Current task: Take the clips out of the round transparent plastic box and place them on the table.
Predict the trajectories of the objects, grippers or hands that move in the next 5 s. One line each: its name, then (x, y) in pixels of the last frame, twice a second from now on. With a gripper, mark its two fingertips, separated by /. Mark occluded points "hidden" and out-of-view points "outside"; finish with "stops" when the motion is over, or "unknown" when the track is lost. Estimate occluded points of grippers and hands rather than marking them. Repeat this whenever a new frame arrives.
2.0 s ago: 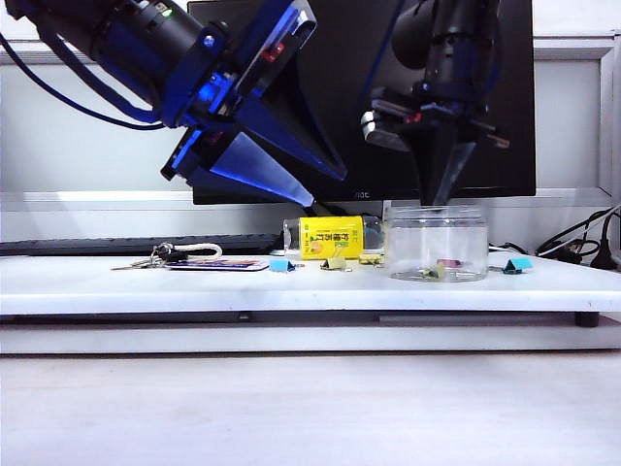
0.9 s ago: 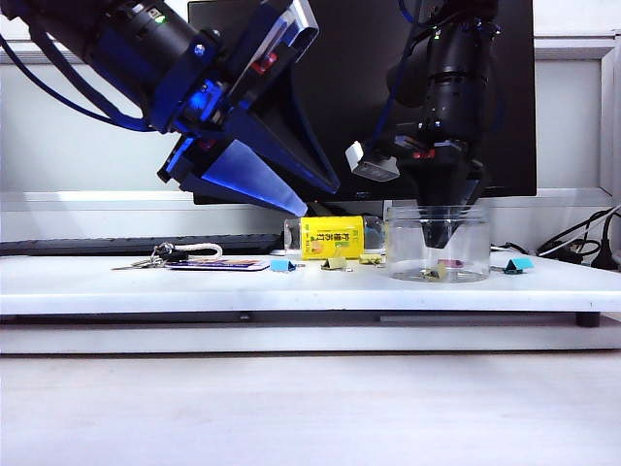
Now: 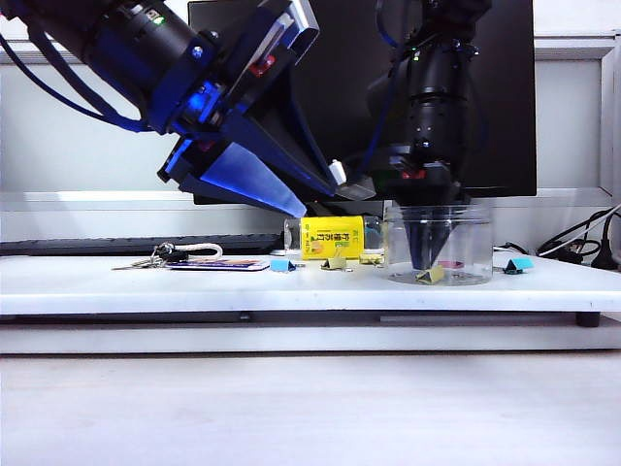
round transparent plastic box: (439, 245) (439, 245) (434, 246) (429, 247) (426, 247) (428, 249) (425, 247) (415, 244) stops
yellow binder clip: (430, 276) (438, 275) (433, 276) (430, 277) (426, 277) (427, 281) (430, 270) (409, 234) (388, 185) (334, 197) (324, 237)
robot's left gripper: (308, 212)/(339, 189) (308, 212)/(339, 189) (307, 214)/(338, 191) (307, 214)/(338, 191) (303, 219)/(334, 197) (302, 221)/(333, 199) (301, 221)/(333, 199) (301, 221)/(333, 199) (247, 177)/(276, 159) (215, 134)/(243, 115) (211, 142)/(239, 122)
robot's right gripper: (418, 270)/(424, 270) (422, 275)/(428, 276) (413, 275)/(419, 275) (408, 275)/(414, 276) (398, 265)/(404, 267) (412, 284)/(418, 285) (417, 283)/(418, 282) (402, 247)/(404, 247) (376, 186)/(378, 187) (322, 195)/(324, 196) (309, 236)/(311, 236)

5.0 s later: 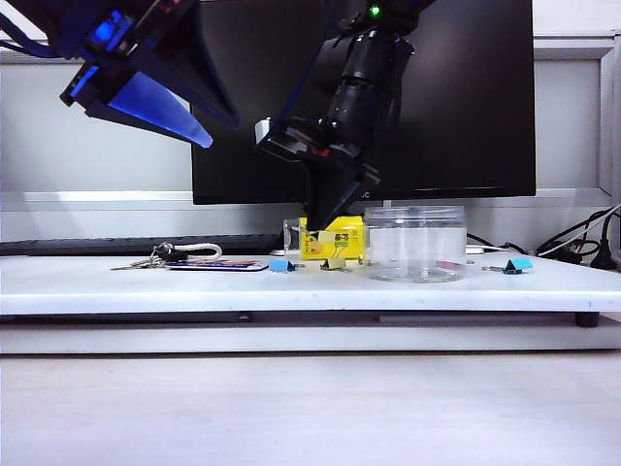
round transparent plastic box: (415, 244) (415, 244) (430, 244) (438, 245) stops
yellow binder clip: (323, 236) (328, 249) (331, 262) (333, 269) stops
robot's left gripper: (211, 142)/(239, 122) (210, 144)/(238, 124) (207, 148)/(235, 129) (211, 93)/(237, 70) outside outside outside outside outside outside (10, 75)/(11, 73)
robot's right gripper: (310, 234)/(311, 235) (311, 247)/(313, 247) (319, 265)/(326, 267) (307, 155)/(317, 157) outside outside outside outside outside outside (610, 124)/(613, 125)

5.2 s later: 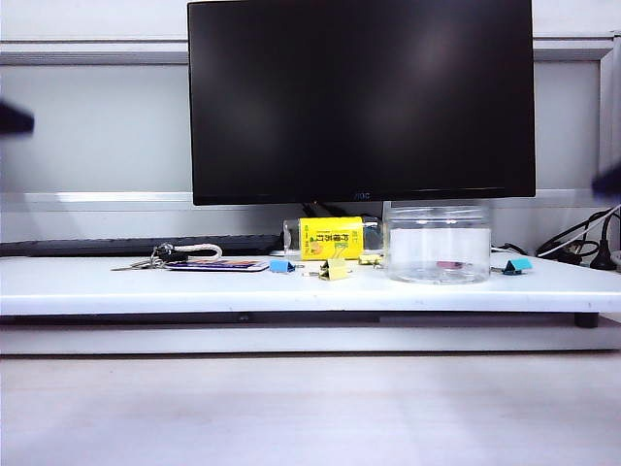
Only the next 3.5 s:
robot's left gripper: (17, 124)/(18, 123) (20, 173)/(21, 172) (14, 201)/(15, 201) (14, 202)/(15, 202) outside outside outside outside
robot's right gripper: (603, 180)/(606, 181) (596, 207)/(599, 207) (596, 207)/(598, 207) (596, 207)/(598, 207) (604, 207)/(607, 207) outside outside outside

